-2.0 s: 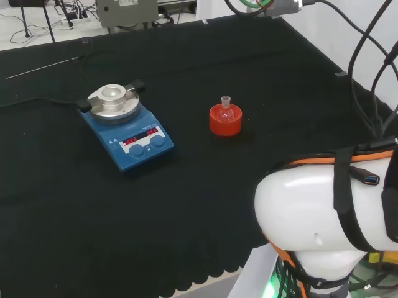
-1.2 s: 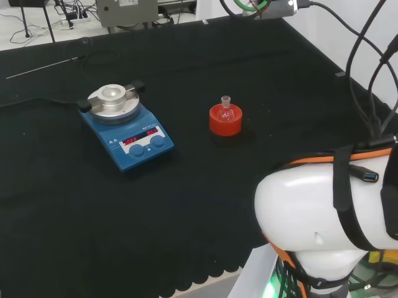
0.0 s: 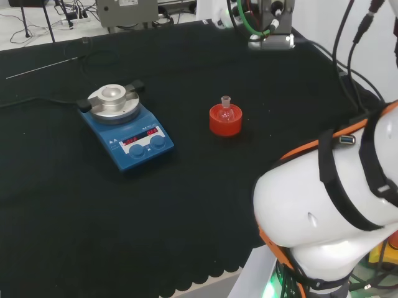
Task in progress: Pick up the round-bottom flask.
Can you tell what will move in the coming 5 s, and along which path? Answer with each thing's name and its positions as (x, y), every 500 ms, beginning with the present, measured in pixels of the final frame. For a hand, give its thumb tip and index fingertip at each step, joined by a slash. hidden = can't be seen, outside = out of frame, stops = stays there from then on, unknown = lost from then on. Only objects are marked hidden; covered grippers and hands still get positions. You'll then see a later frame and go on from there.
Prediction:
robot hand with white fingertips: (218, 23)/(231, 4) (218, 47)/(231, 25) (221, 71)/(233, 50) (224, 84)/(236, 63) (223, 98)/(234, 77) (221, 108)/(232, 87) (219, 112)/(230, 92) (220, 111)/(230, 92) (221, 110)/(231, 91) (221, 110)/(230, 92) (221, 110)/(229, 94)

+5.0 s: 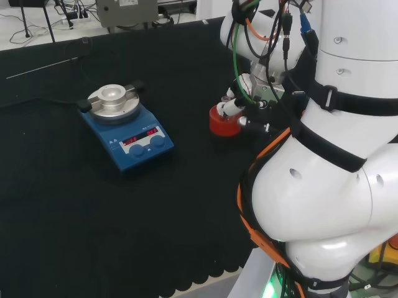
robot hand with white fingertips: (221, 110)/(229, 94) (220, 110)/(228, 96) (219, 110)/(226, 98) (219, 109)/(225, 99) (221, 108)/(226, 98) (222, 109)/(230, 93) (223, 110)/(234, 90) (227, 113)/(238, 94) (226, 115)/(237, 99) (227, 115)/(237, 100) (227, 114)/(235, 102)

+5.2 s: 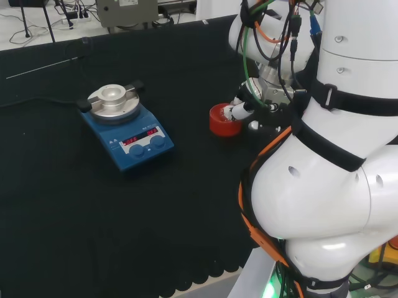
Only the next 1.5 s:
small glass round-bottom flask: (228, 113) (227, 113) (227, 109) (225, 101)
robot hand with white fingertips: (227, 114)/(234, 102) (226, 112)/(229, 102) (226, 107)/(228, 97) (224, 99)/(225, 88)

